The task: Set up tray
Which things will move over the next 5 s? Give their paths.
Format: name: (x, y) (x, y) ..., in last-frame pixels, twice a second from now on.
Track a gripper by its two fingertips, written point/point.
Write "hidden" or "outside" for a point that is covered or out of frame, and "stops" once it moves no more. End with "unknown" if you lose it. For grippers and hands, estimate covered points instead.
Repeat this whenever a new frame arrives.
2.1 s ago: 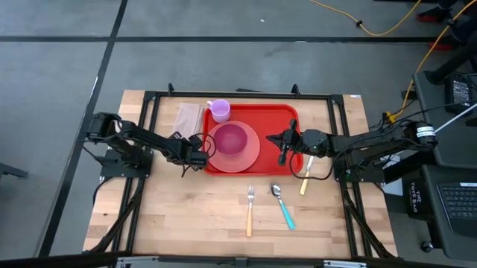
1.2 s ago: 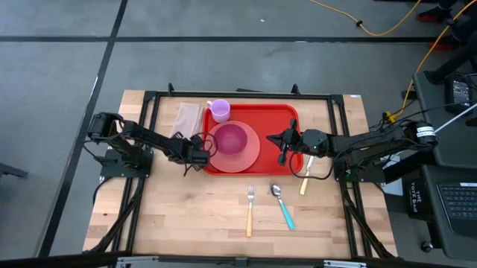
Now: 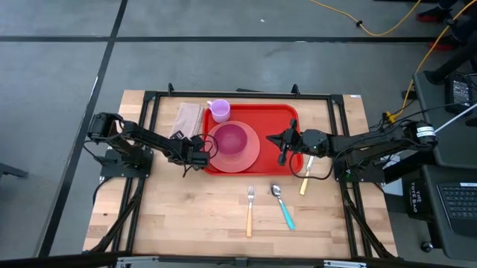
pale pink cloth napkin: (186, 127) (186, 127) (186, 126) (186, 126) (185, 124) (183, 127) (184, 128) (184, 129) (187, 128) (199, 128) (217, 138)
robot's left gripper: (191, 144)/(196, 150) (188, 143)/(193, 149) (187, 143)/(192, 149) (187, 144)/(190, 149) (186, 145)/(187, 145) (183, 146)/(184, 146) (177, 142)/(177, 143) (175, 136)/(175, 137) (177, 123)/(177, 123) (190, 119)/(190, 120) (205, 127)/(206, 127)

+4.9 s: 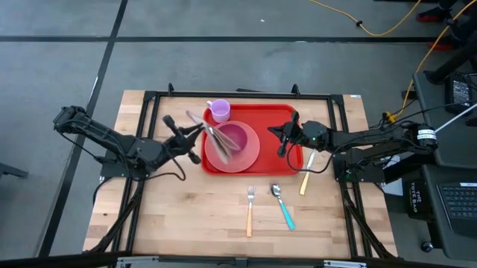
pale pink cloth napkin: (216, 138) (221, 141) (223, 144) (224, 144) (224, 144) (224, 144) (223, 142) (222, 141) (223, 139) (224, 138) (227, 137)
robot's left gripper: (203, 124)/(203, 124) (211, 131)/(211, 131) (216, 130)/(216, 130) (217, 131)/(217, 131) (216, 130)/(216, 130) (216, 130)/(216, 130) (213, 126)/(214, 126) (214, 126)/(214, 127) (214, 126)/(214, 127) (219, 124)/(219, 125) (224, 125)/(225, 126)
robot's right gripper: (268, 129)/(268, 128) (266, 125)/(266, 125) (262, 132)/(263, 127) (249, 144)/(249, 128) (231, 147)/(233, 131) (224, 151)/(226, 135) (222, 147)/(225, 132) (222, 144)/(225, 128) (221, 142)/(225, 127) (217, 138)/(221, 123) (221, 130)/(228, 116)

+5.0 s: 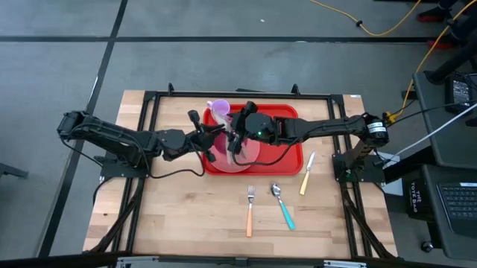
pale pink cloth napkin: (227, 137) (227, 137) (226, 138) (229, 137) (235, 138) (244, 138) (254, 134) (261, 131) (268, 126) (272, 122) (273, 115)
robot's left gripper: (224, 125)/(225, 126) (223, 124)/(223, 125) (222, 130)/(223, 131) (220, 131)/(222, 135) (212, 137)/(214, 144) (202, 148)/(202, 154) (202, 153)/(202, 158) (202, 148)/(202, 152) stops
robot's right gripper: (221, 130)/(228, 116) (223, 127)/(226, 120) (222, 130)/(222, 129) (222, 131)/(223, 130) (231, 130)/(231, 130) (242, 130)/(242, 130) (256, 129)/(256, 128) (262, 125)/(263, 124) (266, 118)/(266, 117) (270, 115)/(270, 114) (270, 107)/(270, 107)

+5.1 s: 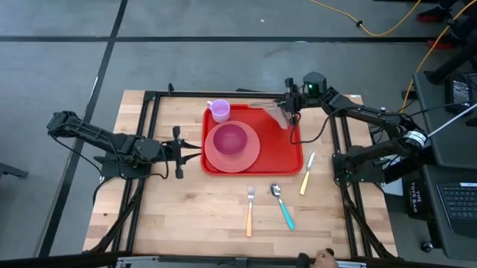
pale pink cloth napkin: (274, 113) (271, 124) (273, 129) (274, 135) stops
robot's right gripper: (270, 104)/(270, 104) (268, 123)/(268, 123) (273, 133)/(272, 133) (276, 145)/(276, 144) (275, 148)/(275, 147) (276, 151)/(275, 151) (277, 152)/(276, 150) (277, 154)/(275, 148) (278, 155)/(275, 145) (286, 156)/(284, 147) (285, 151)/(285, 141)

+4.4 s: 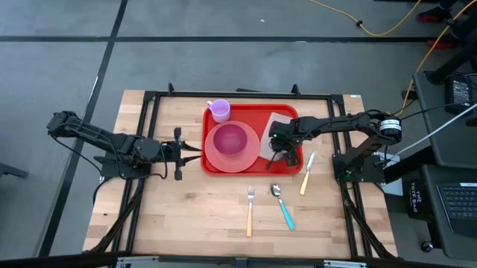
robot's left gripper: (202, 151)/(203, 155) (202, 151)/(203, 155) (202, 151)/(203, 155) (202, 151)/(203, 155) (203, 151)/(203, 156) (209, 157)/(209, 161) (214, 161)/(214, 164) (215, 161)/(215, 164) (215, 162)/(215, 164) (210, 163)/(210, 163) (205, 166)/(204, 166)
robot's right gripper: (285, 156)/(283, 147) (287, 152)/(286, 143) (271, 146)/(271, 140) (269, 154)/(269, 153) (269, 157)/(269, 157) (275, 161)/(275, 161) (283, 162)/(283, 162) (283, 160)/(283, 160) (274, 155)/(274, 155) (266, 144)/(266, 144) (264, 164)/(264, 164)

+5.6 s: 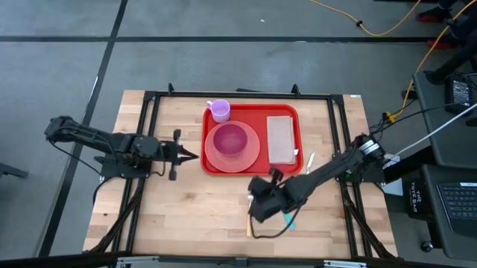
fork with orange handle: (250, 211) (250, 211) (250, 211) (250, 211) (250, 211) (250, 211) (250, 211) (250, 211) (251, 211) (255, 211) (259, 211)
robot's left gripper: (199, 157)/(199, 157) (189, 160)/(189, 160) stops
robot's right gripper: (255, 190)/(255, 190) (252, 201)/(252, 201) (255, 201)/(256, 200) (256, 203)/(257, 202) (250, 208)/(256, 204) (249, 206)/(256, 202) (249, 207)/(256, 203) (247, 212)/(254, 209) (251, 213)/(258, 209) (257, 209)/(264, 205) (258, 210)/(264, 205)

